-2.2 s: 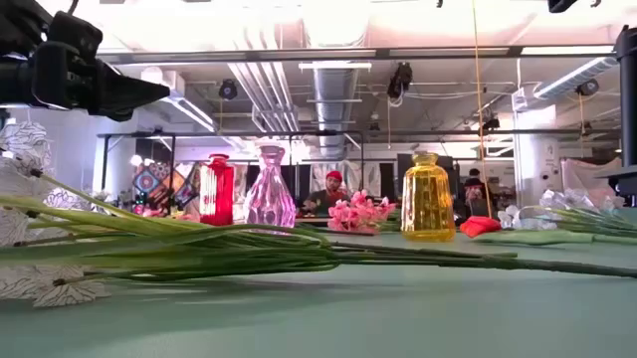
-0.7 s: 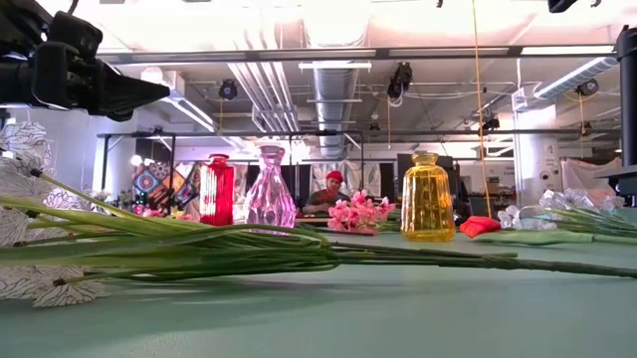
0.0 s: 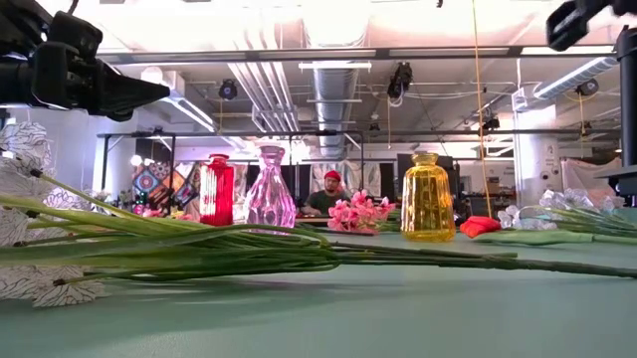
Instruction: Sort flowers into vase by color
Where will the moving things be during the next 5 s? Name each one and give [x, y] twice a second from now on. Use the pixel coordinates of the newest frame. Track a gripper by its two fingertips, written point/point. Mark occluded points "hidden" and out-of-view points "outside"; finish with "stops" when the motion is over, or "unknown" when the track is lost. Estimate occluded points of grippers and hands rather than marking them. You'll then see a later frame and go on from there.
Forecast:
robot's left gripper: [167, 93]/[167, 93] [167, 93]/[167, 93] [163, 43]/[163, 43] [157, 23]/[157, 23] [167, 71]/[167, 71] [92, 100]/[92, 100] outside outside outside outside outside
robot's right gripper: outside [511, 27]/[509, 29] [503, 40]/[501, 42] [502, 42]/[501, 44] [502, 39]/[501, 42] [500, 45]/[499, 47] [497, 54]/[496, 56] [497, 55]/[495, 58] [500, 51]/[488, 69] [501, 52]/[487, 74] [501, 56]/[487, 77]

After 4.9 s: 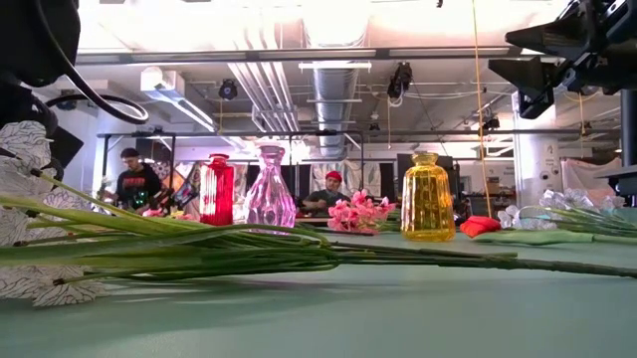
pink flower bunch: hidden hidden [119, 106] [225, 17] [265, 11] [262, 19] [256, 25] [260, 30] [275, 40] [279, 46] [283, 52]
robot's left gripper: outside outside [71, 104]/[71, 104] outside outside outside outside [261, 2]/[261, 2] [276, 25]/[276, 25] [279, 37]/[279, 37] [272, 56]/[277, 49]

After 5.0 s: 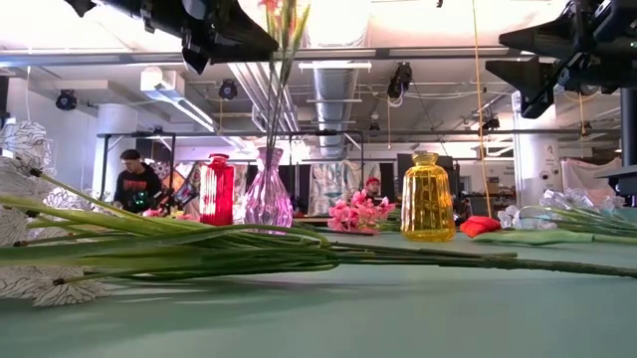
pink flower bunch: [283, 52] [294, 65] stops
robot's left gripper: [272, 56]/[277, 49] [263, 71]/[271, 61] [227, 92]/[234, 82] [200, 123]/[208, 114] stops
robot's right gripper: [494, 57]/[483, 78] [494, 57]/[483, 78] [485, 80]/[479, 102] [472, 123]/[478, 140] [502, 159]/[516, 170] [563, 184]/[582, 192] [604, 202]/[629, 204] [624, 234]/outside [605, 234]/[627, 228] [596, 234]/[618, 228] [595, 243]/[617, 238]

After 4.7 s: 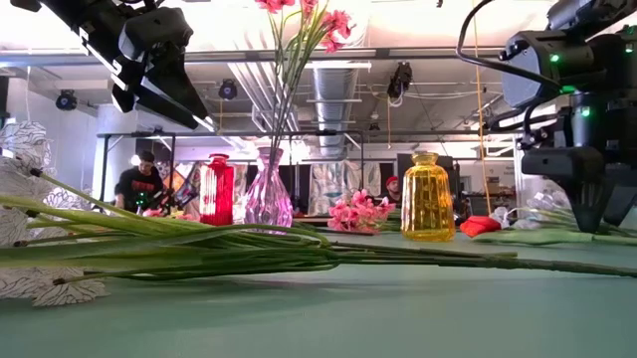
white flower bunch: [571, 218] [564, 218] [559, 218] [558, 216] [486, 117] [429, 36] [433, 30] [432, 29] [431, 31] [427, 41] [424, 48]
robot's left gripper: [197, 126]/[205, 117] [197, 125]/[206, 116] [197, 125]/[206, 117] [197, 125]/[206, 116] [198, 125]/[206, 116] [198, 125]/[207, 115] [198, 125]/[207, 115] [198, 125]/[207, 115] [200, 129]/[209, 120] [196, 134]/[205, 122] [98, 164]/[110, 144]
robot's right gripper: [593, 237]/[615, 232] [598, 243]/[614, 239] [603, 242]/[605, 241] [603, 237]/[605, 237] [512, 163]/[513, 164] [421, 36]/[421, 37] [430, 18]/[430, 19] [429, 15]/[429, 16] [429, 17]/[429, 17] [418, 41]/[418, 42] [415, 48]/[415, 48]

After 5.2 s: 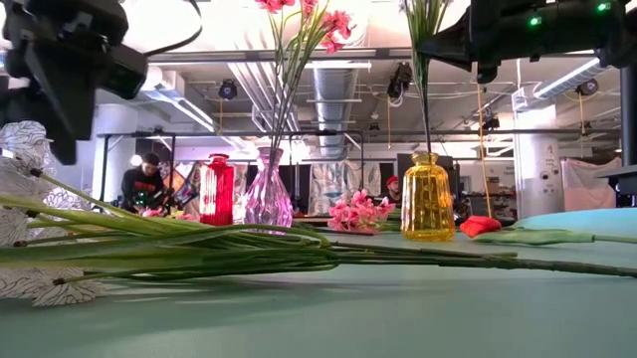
white flower bunch: [424, 49] [424, 49] [423, 52] [410, 79] [402, 94] stops
robot's left gripper: [70, 160]/[82, 138] [9, 158]/[24, 135] outside outside outside outside outside outside outside [122, 117]/[122, 117] [174, 6]/[174, 6]
robot's right gripper: [415, 48]/[415, 49] [415, 48]/[415, 48] [413, 52]/[414, 53] [412, 57]/[416, 64] [412, 64]/[419, 76] stops

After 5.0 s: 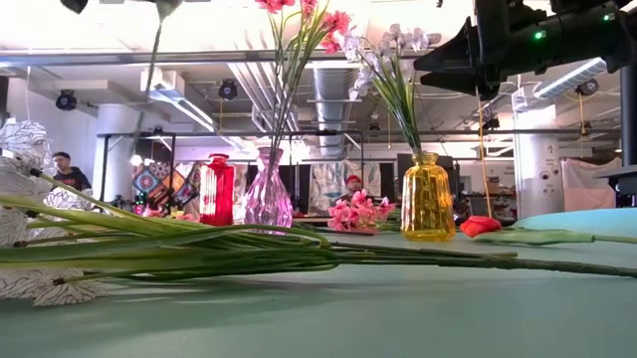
red tulip: [156, 42] [171, 20] [184, 15] [206, 14] [228, 12] [229, 32] [221, 42] [219, 45] [225, 54] [226, 65] [224, 78]
robot's left gripper: [174, 6]/[174, 6] outside outside outside outside [233, 9]/[233, 9] [226, 13]/[226, 13] [224, 20]/[224, 20] [235, 31]/[235, 31] [231, 40]/[231, 40] [226, 49]/[233, 46]

